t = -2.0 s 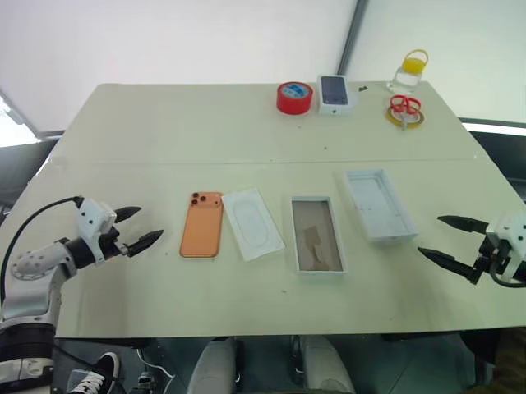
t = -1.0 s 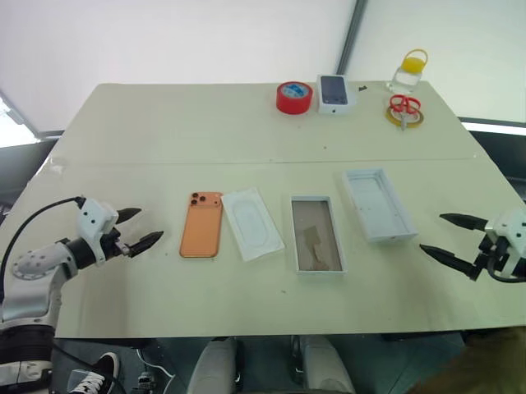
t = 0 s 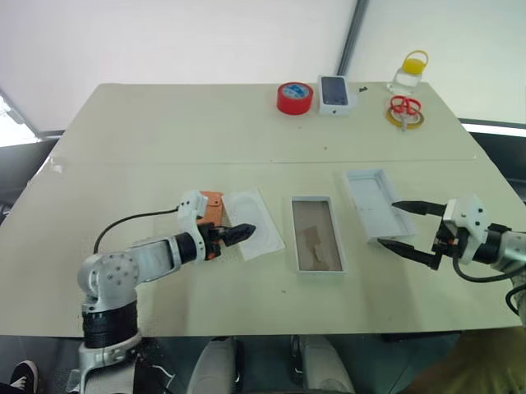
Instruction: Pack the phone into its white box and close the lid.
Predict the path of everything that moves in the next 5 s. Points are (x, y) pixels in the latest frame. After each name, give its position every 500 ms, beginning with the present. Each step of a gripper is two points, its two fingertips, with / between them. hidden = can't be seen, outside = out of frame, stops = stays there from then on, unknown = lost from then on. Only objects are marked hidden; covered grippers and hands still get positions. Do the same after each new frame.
white insert tray: (252, 223) (255, 223) (262, 226) (263, 218) (265, 208) (275, 190) (285, 203) (291, 214) stops
white box base with brown interior: (317, 235) (317, 235) (317, 235) (315, 232) (312, 229) (293, 218) stops
left gripper: (251, 230)/(256, 227) (256, 222)/(264, 217) (247, 227)/(249, 225) (248, 219)/(250, 217) (250, 208)/(252, 206) (260, 192)/(261, 190) (269, 203)/(271, 201) (278, 210)/(283, 208) (260, 201)/(272, 202) (211, 183)/(229, 199) (198, 184)/(218, 205)
right gripper: (391, 204)/(377, 240) (392, 202)/(376, 237) (392, 200)/(376, 235) (363, 221)/(352, 245) (329, 248)/(323, 259) (293, 249)/(291, 254) (309, 230)/(307, 256) (335, 219)/(330, 243) (323, 215)/(320, 234) (293, 213)/(293, 218) (288, 222)/(289, 225)

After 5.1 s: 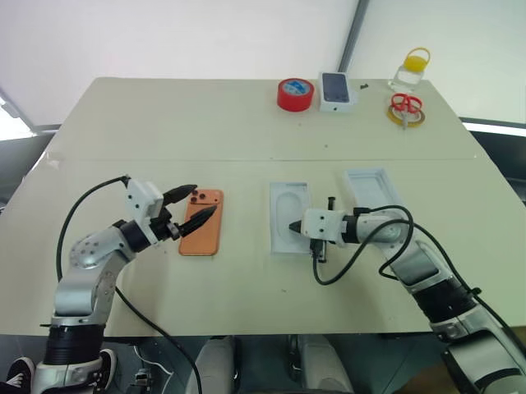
left gripper: (197, 185)/(217, 206) (197, 186)/(217, 207) (196, 187)/(215, 209) (196, 187)/(215, 209) (194, 189)/(213, 209) (191, 192)/(210, 211) (186, 198)/(202, 211) (176, 208)/(184, 209) (181, 215)/(189, 211) (199, 218)/(211, 213) (202, 221)/(210, 217)
right gripper: (288, 225)/(289, 227) (289, 227)/(290, 241) (293, 241)/(294, 268) (293, 254)/(293, 268) (296, 261)/(296, 265) (299, 253)/(298, 268) (284, 239)/(284, 264) (243, 220)/(242, 230) (224, 214)/(224, 217) (222, 218)/(222, 221) (220, 219)/(220, 222)

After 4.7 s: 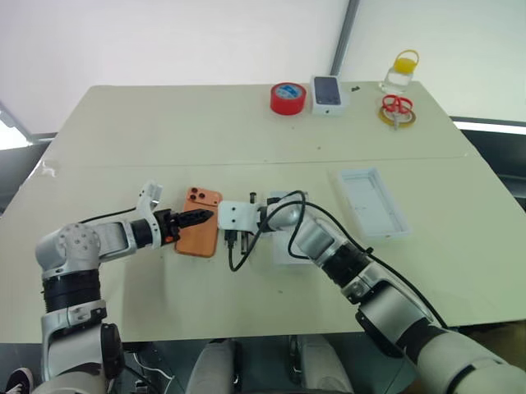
orange phone: (199, 222) (201, 221) (203, 214) (205, 206) (209, 206) (210, 206) (227, 177) (242, 184) (254, 202) (256, 210) (259, 214)
white insert tray: (293, 225) (293, 225) (293, 225) (293, 225) (293, 225) (292, 226) (273, 217) (265, 215) stops
white box base with brown interior: (293, 227) (293, 227) (293, 227) (293, 227) (293, 227) (292, 228) (273, 219) (265, 217) stops
left gripper: (201, 219)/(214, 213) (203, 223)/(208, 220) (205, 217)/(208, 214) (205, 209)/(210, 205) (210, 210)/(214, 206) (210, 209)/(215, 205) (229, 180)/(233, 176) (244, 186)/(248, 182) (256, 203)/(262, 198) (246, 196)/(256, 189) (236, 184)/(244, 178)
right gripper: (219, 219)/(219, 222) (220, 219)/(220, 222) (252, 232)/(253, 248) (292, 247)/(294, 280) (293, 252)/(294, 269) (292, 259)/(293, 266) (271, 248)/(270, 253) (284, 231)/(281, 246) (307, 213)/(302, 241) (304, 215)/(300, 234) (299, 216)/(298, 224)

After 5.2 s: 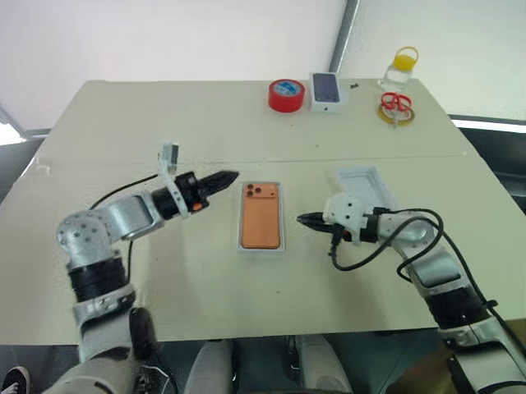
orange phone: (261, 216) (268, 216) (277, 215) (321, 219) (332, 223) (331, 222) (332, 222) (330, 222) (323, 221) stops
white insert tray: (261, 215) (268, 215) (277, 215) (321, 220) (332, 223) (331, 222) (332, 222) (330, 222) (323, 221) stops
white box base with brown interior: (261, 218) (268, 218) (277, 218) (321, 222) (332, 225) (331, 225) (332, 225) (330, 224) (324, 223) stops
white box lid with orange phone picture: (372, 202) (377, 204) (383, 206) (390, 208) (389, 207) (388, 206) (389, 206) (387, 206) (381, 204) (383, 203) (340, 164)
left gripper: (233, 179)/(239, 173) (238, 202)/(242, 201) (253, 214)/(254, 217) (298, 224)/(299, 226) (308, 224)/(309, 227) (296, 218)/(298, 226) (270, 206)/(278, 230) (246, 195)/(258, 231) (236, 199)/(247, 237) (237, 199)/(249, 237) (239, 200)/(249, 226)
right gripper: (297, 217)/(297, 220) (299, 216)/(299, 219) (301, 216)/(301, 219) (342, 219)/(343, 223) (354, 224)/(355, 227) (354, 218)/(353, 224) (361, 205)/(355, 220) (362, 193)/(352, 219) (355, 216)/(345, 222) (357, 213)/(353, 216) (322, 179)/(319, 178)

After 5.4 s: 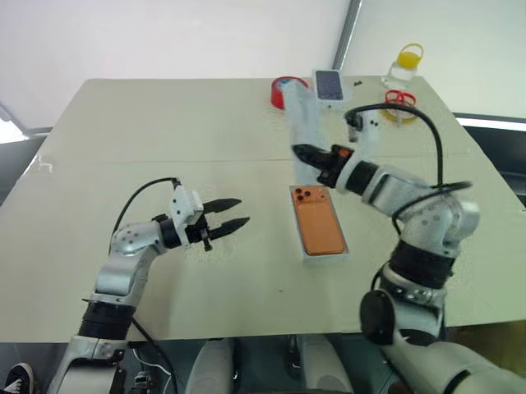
white box lid with orange phone picture: (305, 133) (286, 156) (289, 185) (291, 213) (311, 218) (314, 219) (321, 219) stops
left gripper: (242, 200)/(250, 218) (254, 204)/(257, 209) (267, 206)/(269, 210) (280, 208)/(281, 210) (286, 210)/(286, 212) (276, 211)/(277, 213) (289, 214)/(290, 217) (292, 214)/(293, 217) (291, 214)/(292, 216) (296, 208)/(297, 211) (290, 217)/(290, 220)
right gripper: (295, 151)/(292, 147) (280, 169)/(277, 165) (283, 191)/(280, 187) (285, 213)/(283, 209) (327, 199)/(323, 195) (344, 194)/(342, 191) (344, 205)/(342, 202) (342, 209)/(341, 206) (342, 211)/(341, 208) (343, 209)/(342, 206) (339, 203)/(338, 200)

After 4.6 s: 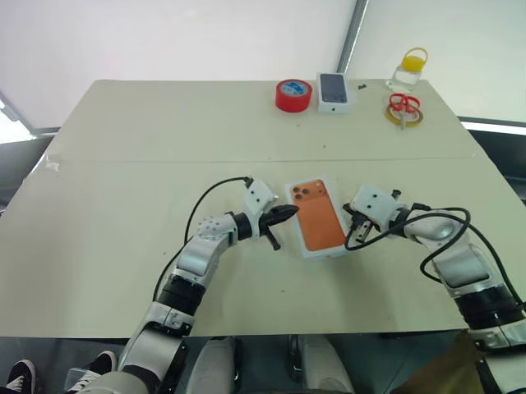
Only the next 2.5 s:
left gripper: (298, 207)/(298, 209) (288, 220)/(288, 222) (297, 215)/(298, 218) (299, 214)/(300, 217) (298, 214)/(299, 217) (319, 206)/(320, 209)
right gripper: (344, 209)/(343, 205) (338, 201)/(337, 199) (347, 211)/(345, 209) (350, 213)/(349, 211) (349, 213)/(348, 210) (335, 234)/(334, 231)

